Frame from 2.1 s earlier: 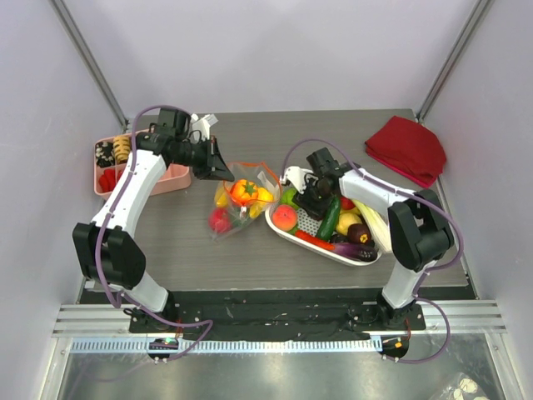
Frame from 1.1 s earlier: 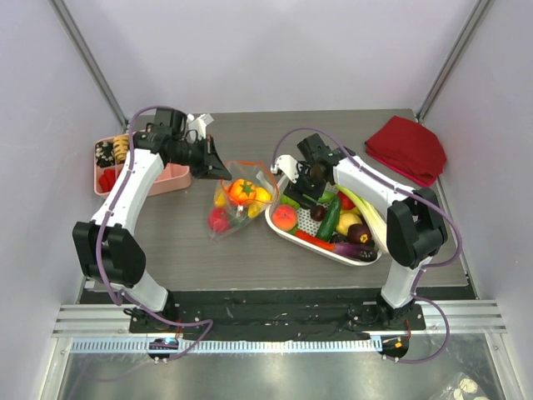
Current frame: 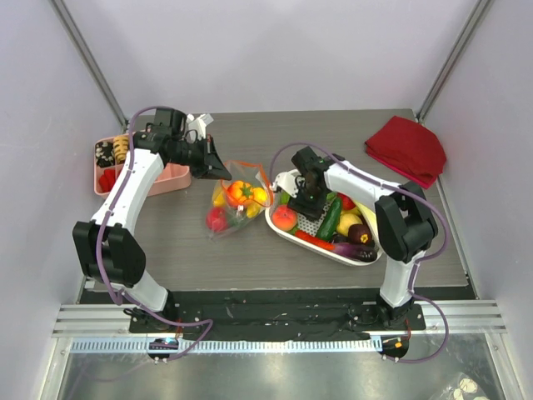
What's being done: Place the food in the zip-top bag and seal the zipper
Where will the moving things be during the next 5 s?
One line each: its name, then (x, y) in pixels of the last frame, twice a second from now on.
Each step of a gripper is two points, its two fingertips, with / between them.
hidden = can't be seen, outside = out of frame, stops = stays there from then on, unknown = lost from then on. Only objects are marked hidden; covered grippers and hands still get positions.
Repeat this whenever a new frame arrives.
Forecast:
clear zip-top bag with orange zipper: (238, 198) (239, 197) (239, 197) (239, 197) (239, 198) (239, 198) (236, 198) (233, 181) (237, 195) (242, 197) (244, 197)
dark purple plum: hidden (291, 176) (267, 174) (257, 180) (261, 181) (261, 182) (258, 184) (241, 174) hidden hidden hidden
orange bell pepper: (240, 193) (239, 193) (238, 193) (238, 194) (238, 196) (239, 197) (237, 199) (221, 182) (227, 195) (232, 198) (233, 198)
dark green avocado: hidden hidden hidden hidden (233, 217) (233, 217) (232, 219) (226, 208) (236, 222) (241, 224) (242, 223)
robot's left gripper: (230, 177)/(230, 177) (229, 176)/(229, 176) (229, 176)/(229, 176) (229, 175)/(229, 175) (229, 176)/(229, 176) (229, 177)/(229, 177) (228, 180)/(228, 180) (212, 142)/(212, 142) (221, 182)/(223, 182) (200, 195)/(213, 202) (215, 214)/(223, 225)
robot's right gripper: (311, 219)/(315, 206) (295, 187)/(302, 174) (252, 184)/(257, 170) (245, 188)/(258, 165) (275, 171)/(288, 157) (272, 192)/(278, 186) (269, 196)/(269, 196) (243, 183)/(243, 183) (245, 183)/(245, 183) (258, 182)/(258, 182) (259, 182)/(259, 182)

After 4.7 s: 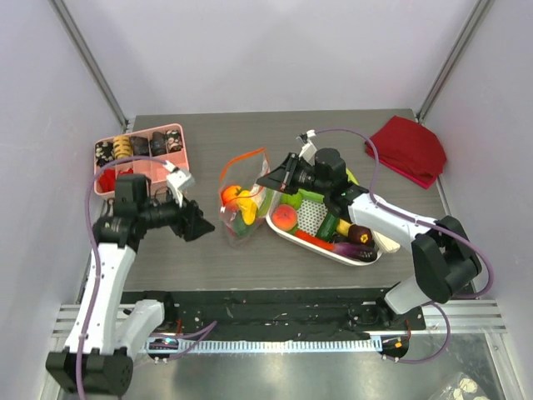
dark green avocado: (242, 223) (241, 223) (238, 219) (238, 219) (235, 219) (232, 221) (232, 223) (233, 223) (230, 224) stops
robot's left gripper: (204, 214)/(215, 226) (218, 212)/(225, 221) (219, 203)/(227, 210) (221, 206)/(228, 213) (224, 200)/(224, 200) (224, 205)/(224, 205) (226, 207)/(226, 207) (226, 208)/(226, 208) (225, 210)/(225, 210) (220, 203)/(224, 210) (223, 203)/(226, 208)
robot's right gripper: (259, 181)/(259, 181) (259, 182)/(259, 182) (260, 183)/(260, 183) (260, 181)/(260, 181) (257, 187)/(264, 189) (270, 195)/(275, 176) (240, 210)/(235, 188) (227, 209)/(221, 193) (223, 203)/(223, 202) stops

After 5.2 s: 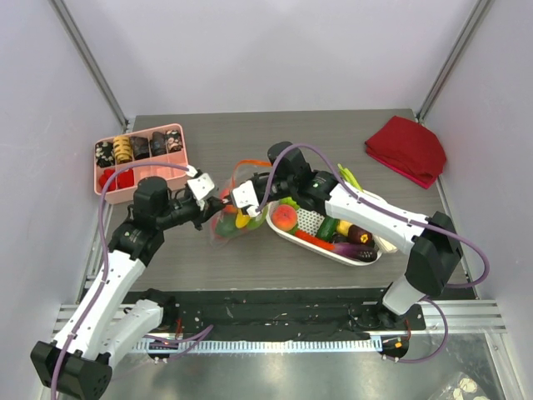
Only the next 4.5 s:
clear zip-top bag with orange zipper: (238, 202) (237, 201) (237, 200) (235, 196) (221, 186) (209, 232) (209, 239) (213, 233) (211, 228) (210, 227)
orange bell pepper: (232, 200) (231, 197) (233, 192) (231, 186) (215, 177) (204, 223) (209, 241) (218, 247) (216, 236) (215, 233)
red apple: hidden hidden hidden hidden hidden (183, 267) (189, 264) (195, 259) (192, 255) (192, 253)
dark green avocado: (226, 225) (224, 220) (221, 214) (217, 207) (196, 194) (181, 239) (184, 244) (192, 234) (192, 228) (192, 227)
robot's left gripper: (224, 203)/(224, 203) (214, 198)/(214, 198) (203, 191)/(203, 191) (193, 182)/(193, 182) (176, 164)/(176, 164) (155, 200)/(155, 200) (169, 223)/(169, 223) (160, 206)/(167, 209) (148, 163)/(180, 170) (176, 162)/(205, 168)
robot's right gripper: (225, 201)/(225, 200) (238, 188)/(238, 187) (270, 174)/(270, 173) (287, 168)/(286, 167) (271, 167)/(271, 166) (257, 208)/(257, 207) (256, 220)/(255, 219) (258, 200)/(256, 185) (257, 175)/(264, 152) (332, 134)/(357, 127)

